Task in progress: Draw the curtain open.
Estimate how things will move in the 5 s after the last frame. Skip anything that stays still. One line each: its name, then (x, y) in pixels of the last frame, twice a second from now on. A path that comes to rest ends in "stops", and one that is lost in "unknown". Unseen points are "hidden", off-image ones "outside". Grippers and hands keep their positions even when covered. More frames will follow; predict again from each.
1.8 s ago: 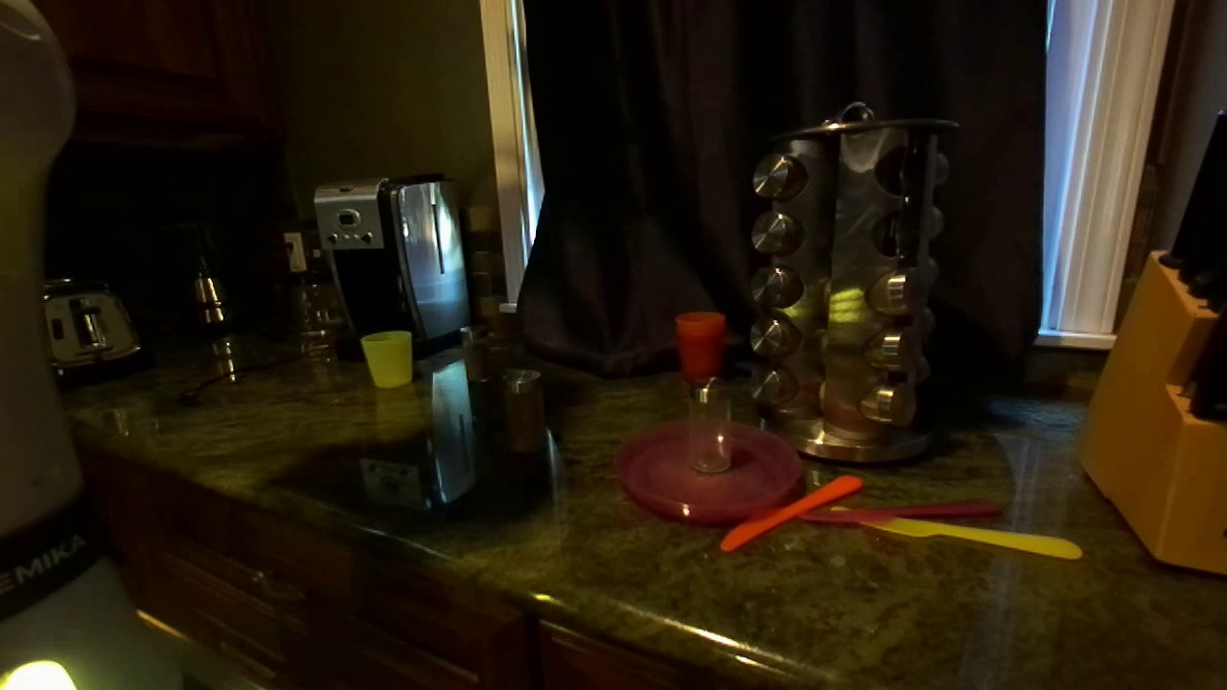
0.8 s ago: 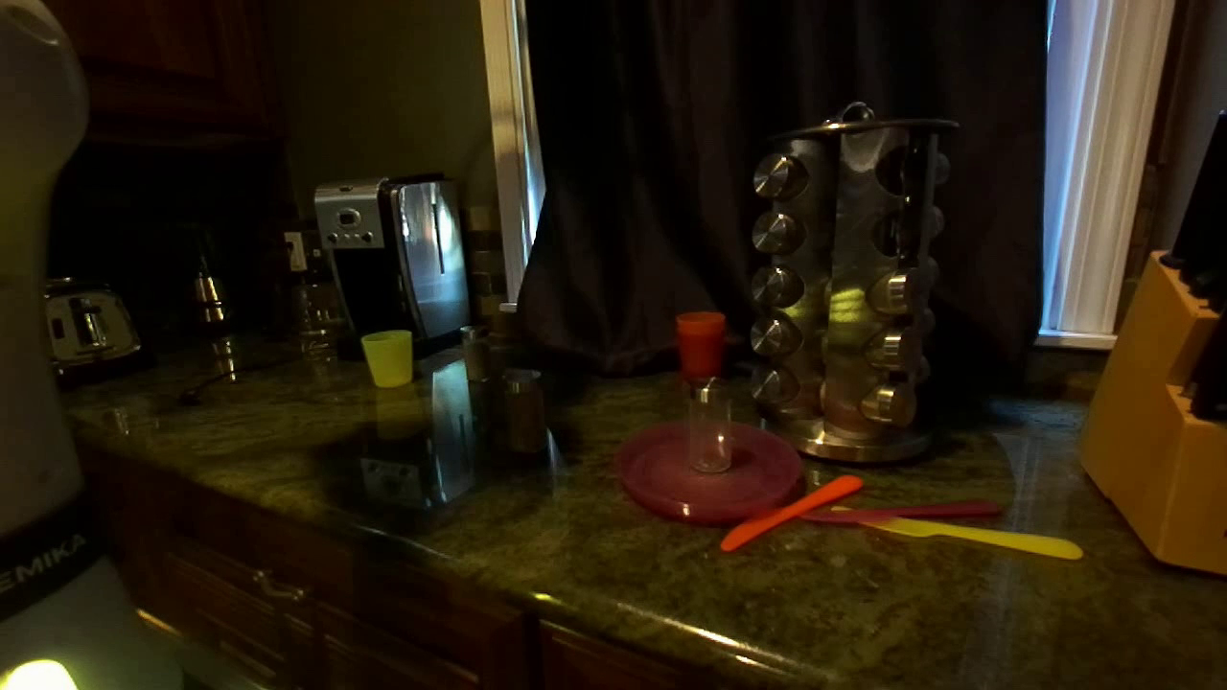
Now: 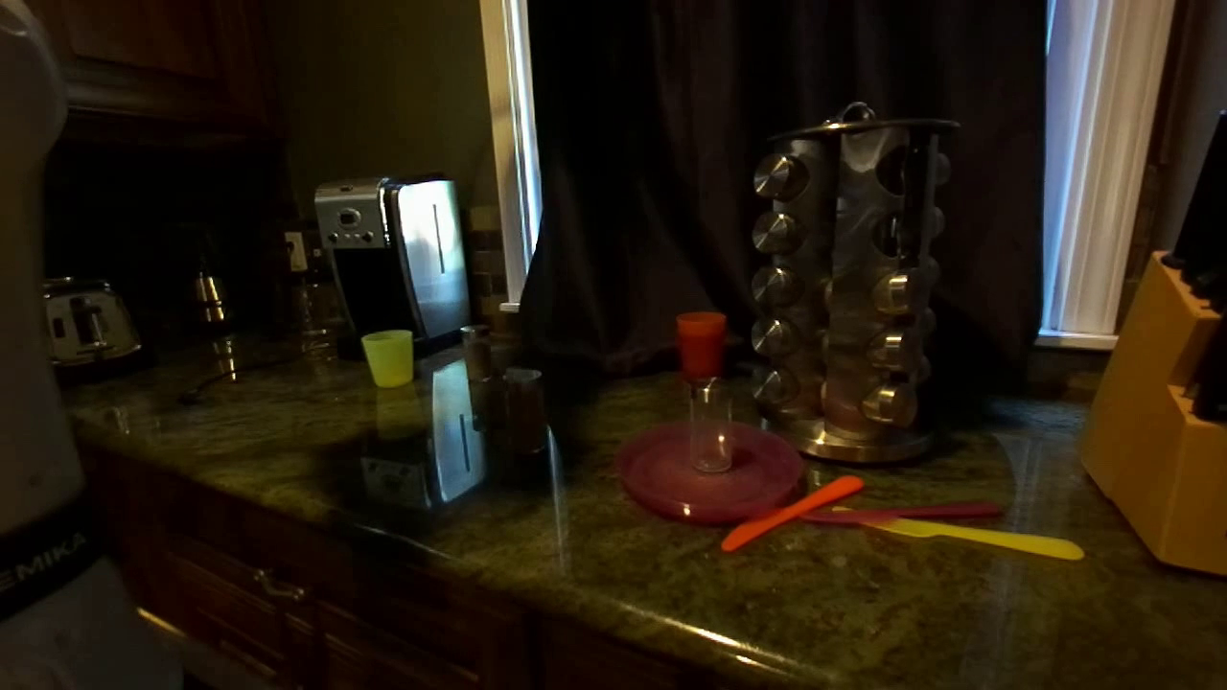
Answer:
dark curtain: (788, 194) (804, 198) (820, 203) (839, 205) (858, 206) (876, 208) (889, 211) (901, 212) (921, 211) (927, 212) (933, 214)

